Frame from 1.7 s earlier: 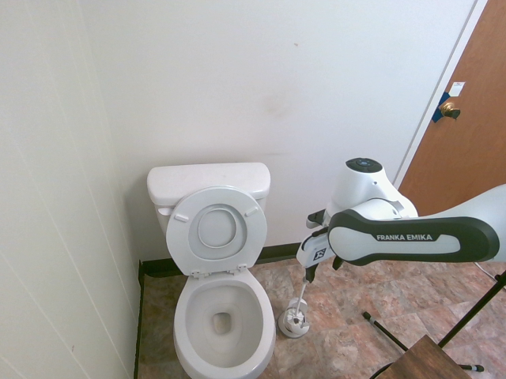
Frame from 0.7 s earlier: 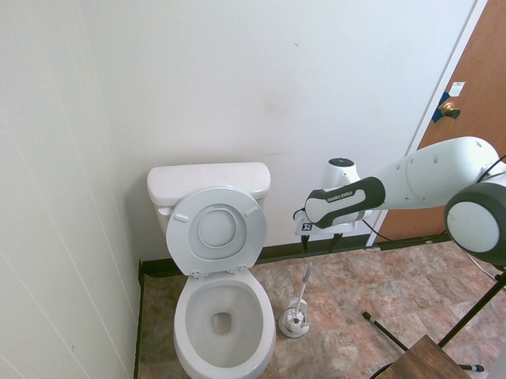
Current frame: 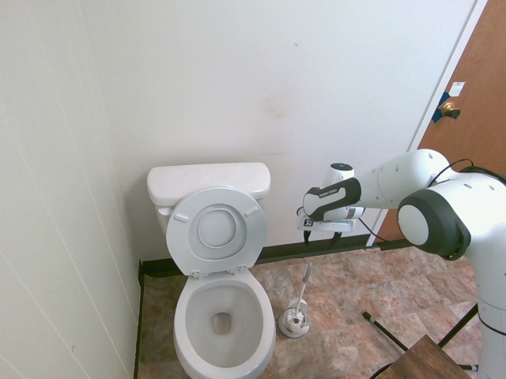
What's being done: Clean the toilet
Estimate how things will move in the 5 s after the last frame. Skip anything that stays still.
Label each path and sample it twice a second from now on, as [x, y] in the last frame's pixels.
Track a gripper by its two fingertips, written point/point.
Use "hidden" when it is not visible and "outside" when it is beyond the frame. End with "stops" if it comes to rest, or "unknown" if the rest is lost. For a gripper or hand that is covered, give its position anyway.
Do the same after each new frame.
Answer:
white toilet brush: [300, 300] [300, 300] [300, 300] [300, 300] [300, 300] [300, 300] [300, 300] [304, 301] [310, 302] [312, 296] [293, 291]
robot gripper: [307, 248]/[330, 249] [302, 261]/[324, 262] [299, 267]/[321, 269] [297, 274]/[319, 276] [299, 273]/[316, 275] [301, 272]/[313, 274] [305, 274]/[311, 275] [310, 278]/[316, 278] [316, 281]/[323, 281] [318, 273]/[326, 273] [301, 268]/[309, 267]

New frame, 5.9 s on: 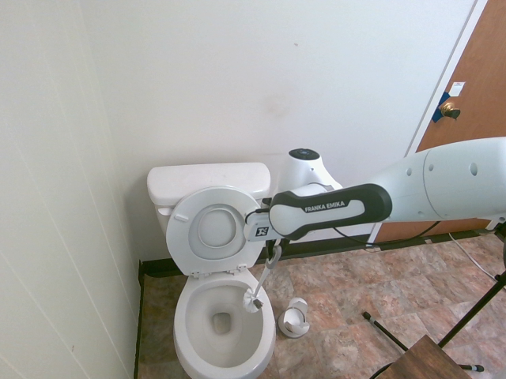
white toilet brush: [262, 282] [237, 299] [220, 295] [214, 306] [220, 314] [237, 320] [243, 309] [229, 297] [220, 295] [230, 289] [260, 265]
robot gripper: [270, 259]/[279, 257] [243, 278]/[250, 277] [222, 278]/[229, 277] [214, 292]/[222, 291] [224, 310]/[231, 309] [245, 319]/[252, 317] [254, 302]/[260, 300] [235, 285]/[242, 284] [225, 279]/[230, 278] [236, 272]/[243, 271] [273, 246]/[281, 246]

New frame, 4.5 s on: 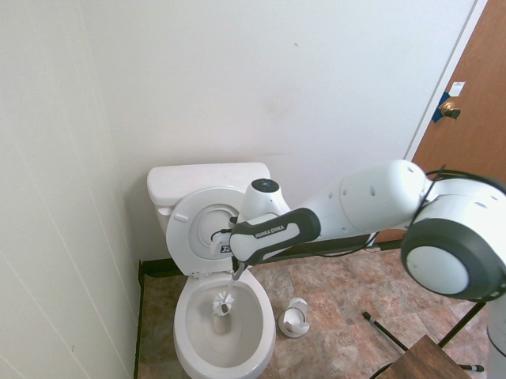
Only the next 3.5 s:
white toilet brush: [229, 291] [257, 266] [306, 246] [316, 259] [315, 275] [307, 287] [303, 291] [299, 295]
robot gripper: [234, 274]/[240, 272] [270, 248]/[278, 247] [321, 223]/[330, 224] [326, 234]/[335, 235] [321, 249]/[329, 250] [312, 263]/[319, 264] [307, 266]/[314, 267] [302, 268]/[308, 269]

